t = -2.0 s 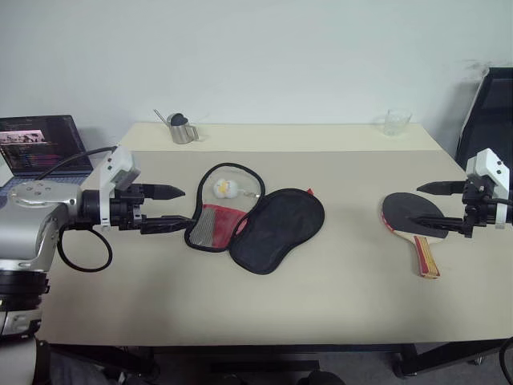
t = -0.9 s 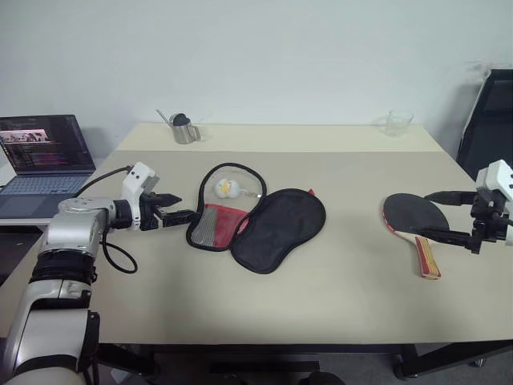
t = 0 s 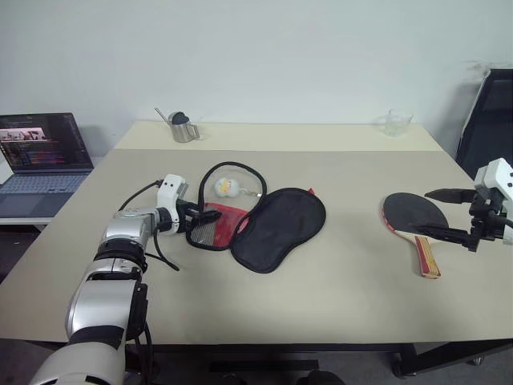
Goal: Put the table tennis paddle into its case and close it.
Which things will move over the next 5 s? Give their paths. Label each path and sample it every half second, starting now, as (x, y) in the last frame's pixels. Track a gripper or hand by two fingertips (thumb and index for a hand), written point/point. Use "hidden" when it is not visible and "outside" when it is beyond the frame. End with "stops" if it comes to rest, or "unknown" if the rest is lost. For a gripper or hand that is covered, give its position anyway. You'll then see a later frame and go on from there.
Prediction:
black and red paddle case: (256, 218) (265, 214) (270, 209) (268, 203) (263, 192) (300, 182) (291, 183) (289, 185) stops
white plush duck zipper charm: (228, 188) (235, 186) (237, 186) (235, 185) (237, 184) (269, 170) stops
left gripper: (208, 212)/(222, 214) (212, 204)/(216, 208) (221, 199)/(224, 202) (218, 196)/(222, 199) (214, 189)/(217, 192) (262, 185)/(265, 188) (246, 184)/(249, 188) (239, 188)/(247, 188) (222, 194)/(236, 195) (241, 203)/(252, 216) (261, 200)/(270, 218)
right gripper: (424, 195)/(414, 228) (422, 190)/(412, 224) (421, 191)/(411, 224) (421, 193)/(410, 228) (420, 190)/(409, 224) (419, 192)/(409, 228) (417, 195)/(405, 231) (413, 197)/(401, 232) (420, 202)/(405, 235) (437, 218)/(411, 245) (434, 244)/(413, 256)

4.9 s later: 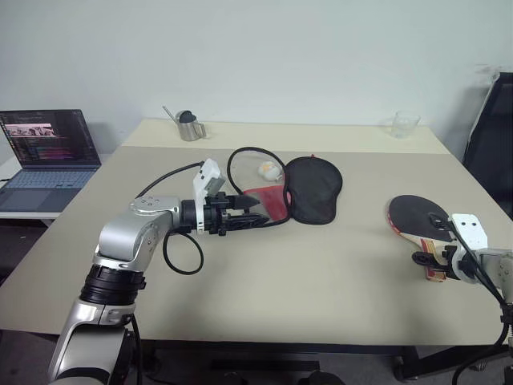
table tennis paddle: (424, 230) (418, 230) (402, 201) (336, 170) (308, 166) (306, 170) (308, 175) (309, 181) stops
left gripper: (261, 201)/(269, 219) (262, 197)/(273, 213) (261, 194)/(273, 211) (256, 199)/(267, 215) (247, 203)/(260, 220) (243, 205)/(256, 221) (242, 205)/(256, 221) (242, 205)/(256, 221) (238, 202)/(252, 218) (219, 203)/(234, 210) (229, 195)/(244, 197)
right gripper: (435, 242)/(412, 257) (431, 249)/(415, 253) (418, 220)/(402, 224) (347, 189)/(334, 192) (317, 186)/(306, 189) (315, 190)/(304, 192) (316, 193)/(305, 196) (317, 195)/(305, 198) (319, 194)/(299, 199) (352, 171)/(324, 178) (378, 160)/(345, 167)

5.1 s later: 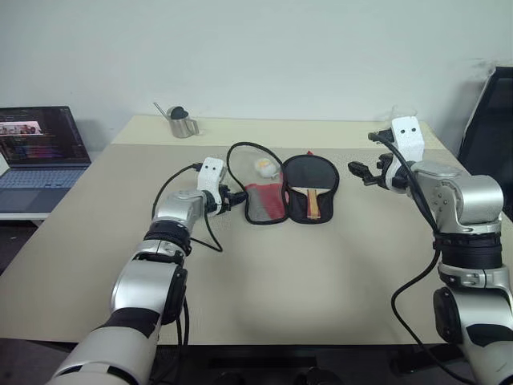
black and red paddle case: (283, 184) (301, 179) (308, 177) (309, 177) (308, 186) (305, 186) stops
left gripper: (233, 193)/(247, 195) (265, 169)/(278, 171) (287, 177)/(301, 180) (313, 169)/(328, 172) (302, 166)/(319, 172) (267, 185)/(281, 200) (244, 198)/(257, 214) (234, 204)/(246, 221) (230, 208)/(243, 225) (227, 212)/(240, 228) (226, 210)/(239, 227)
right gripper: (382, 159)/(349, 166) (402, 152)/(367, 160) (430, 156)/(397, 160) (427, 156)/(394, 162) (416, 161)/(382, 168) (373, 184)/(340, 193) (358, 184)/(327, 194) (346, 185)/(318, 194) (335, 188)/(314, 196) (324, 192)/(311, 198) (322, 200)/(312, 206)

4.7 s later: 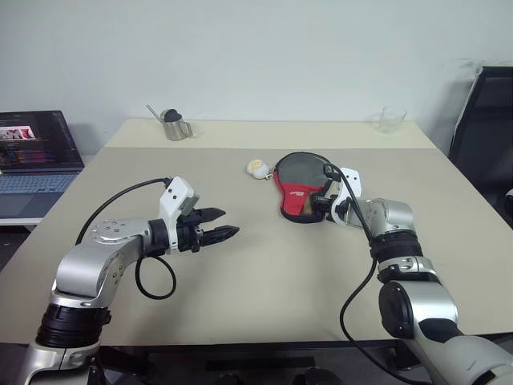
black and red paddle case: (304, 186) (306, 192) (308, 214) (307, 244) (304, 264) (302, 269) stops
table tennis paddle: (305, 182) (306, 188) (307, 208) (307, 236) (303, 255) (302, 260) stops
white plush duck zipper charm: (259, 168) (259, 168) (263, 174) (269, 187) (270, 200) (268, 203) stops
left gripper: (226, 213)/(240, 229) (226, 209)/(239, 225) (232, 205)/(243, 221) (238, 203)/(248, 220) (238, 203)/(248, 221) (237, 203)/(247, 221) (237, 203)/(247, 221) (237, 203)/(247, 221) (236, 204)/(246, 221) (234, 205)/(245, 222) (231, 206)/(243, 223)
right gripper: (322, 192)/(310, 199) (322, 205)/(313, 211) (323, 226)/(317, 235) (320, 256)/(316, 266) (313, 278)/(309, 289) (312, 284)/(308, 295) (318, 282)/(314, 293) (325, 278)/(319, 291) (331, 257)/(322, 275) (337, 236)/(326, 259) (337, 227)/(323, 247)

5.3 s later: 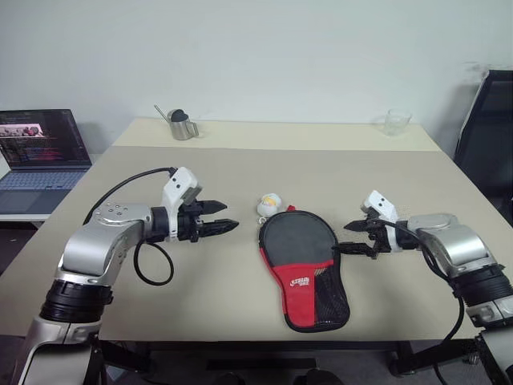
black and red paddle case: (304, 269) (304, 269) (298, 270) stops
table tennis paddle: (303, 260) (303, 260) (297, 261) stops
left gripper: (228, 206)/(240, 223) (230, 207)/(241, 223) (230, 207)/(241, 223) (230, 207)/(241, 223) (230, 207)/(241, 223) (229, 208)/(241, 224) (227, 209)/(240, 225) (213, 207)/(228, 222) (208, 203)/(223, 217) (246, 187)/(261, 193) (256, 200)/(273, 205)
right gripper: (343, 227)/(331, 248) (341, 236)/(337, 262) (329, 240)/(326, 269) (324, 242)/(319, 271) (323, 243)/(317, 271) (306, 238)/(300, 267) (285, 233)/(277, 261) (287, 237)/(276, 262) (298, 234)/(288, 260) stops

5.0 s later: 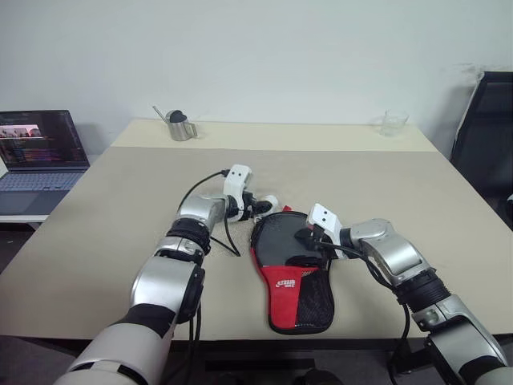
white plush duck zipper charm: (267, 205) (271, 205) (269, 197) (281, 193) (290, 192) (299, 192) (305, 192) hidden hidden hidden (292, 191)
white VR controller: hidden hidden hidden hidden (19, 131) (43, 138) (55, 145) (53, 158) hidden hidden hidden
left gripper: (256, 200)/(273, 205) (266, 203)/(277, 211) (266, 198)/(271, 202) (278, 194)/(283, 197) (287, 192)/(292, 196) (296, 192)/(301, 196) (302, 192)/(307, 196) (305, 191)/(310, 195) (294, 192)/(302, 198) (284, 193)/(294, 201) (268, 194)/(280, 205)
right gripper: (294, 234)/(285, 260) (296, 237)/(287, 263) (297, 240)/(289, 265) (299, 243)/(291, 270) (301, 249)/(293, 276) (305, 256)/(295, 283) (307, 260)/(297, 287) (309, 259)/(297, 286) (311, 253)/(301, 280) (314, 246)/(304, 275) (323, 238)/(313, 267)
human hand: outside outside outside outside (20, 129)/(37, 139) (53, 136)/(65, 135) (69, 146)/(84, 138) (59, 167)/(102, 156) outside outside outside

